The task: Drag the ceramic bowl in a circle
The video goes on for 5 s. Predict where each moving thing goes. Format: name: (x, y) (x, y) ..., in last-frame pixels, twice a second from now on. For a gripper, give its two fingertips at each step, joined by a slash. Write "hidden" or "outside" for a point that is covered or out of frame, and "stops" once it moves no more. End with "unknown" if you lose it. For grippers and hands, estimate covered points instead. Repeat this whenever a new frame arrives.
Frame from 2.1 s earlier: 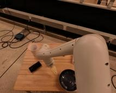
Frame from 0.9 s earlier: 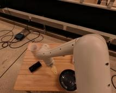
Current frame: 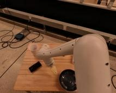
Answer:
black ceramic bowl: (69, 80) (69, 80) (69, 80) (69, 80) (69, 80) (69, 79) (69, 76) (68, 72) (62, 70) (58, 76) (62, 78)
robot's right gripper: (51, 65)/(57, 74) (51, 65)/(57, 74) (52, 65)/(59, 74) (55, 65)/(64, 73) (57, 66)/(66, 74) (60, 69)/(64, 72) (63, 70)/(64, 70) (62, 65)/(63, 65) (54, 64)/(55, 64) (49, 70)/(50, 71) (54, 72)/(55, 73)

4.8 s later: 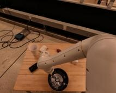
black ceramic bowl: (58, 80) (68, 77) (66, 71) (63, 68) (56, 74) (58, 80) (69, 79) (70, 72) (61, 69) (57, 75) (57, 78)
robot's right gripper: (50, 73)/(51, 74) (61, 69)/(61, 70) (64, 62)/(65, 62) (56, 61)/(56, 62) (48, 68)/(48, 68) (50, 75)/(51, 75) (63, 71)/(63, 71) (64, 64)/(65, 64) (54, 62)/(55, 63) (47, 68)/(47, 69) (50, 73)/(50, 74)

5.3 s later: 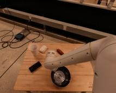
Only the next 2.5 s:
black ceramic bowl: (61, 77) (61, 74) (62, 73) stops
robot's right gripper: (53, 70)/(54, 70) (52, 66)/(57, 69) (51, 63)/(61, 70) (52, 63)/(62, 69) (54, 60)/(64, 67) (54, 59)/(63, 66)

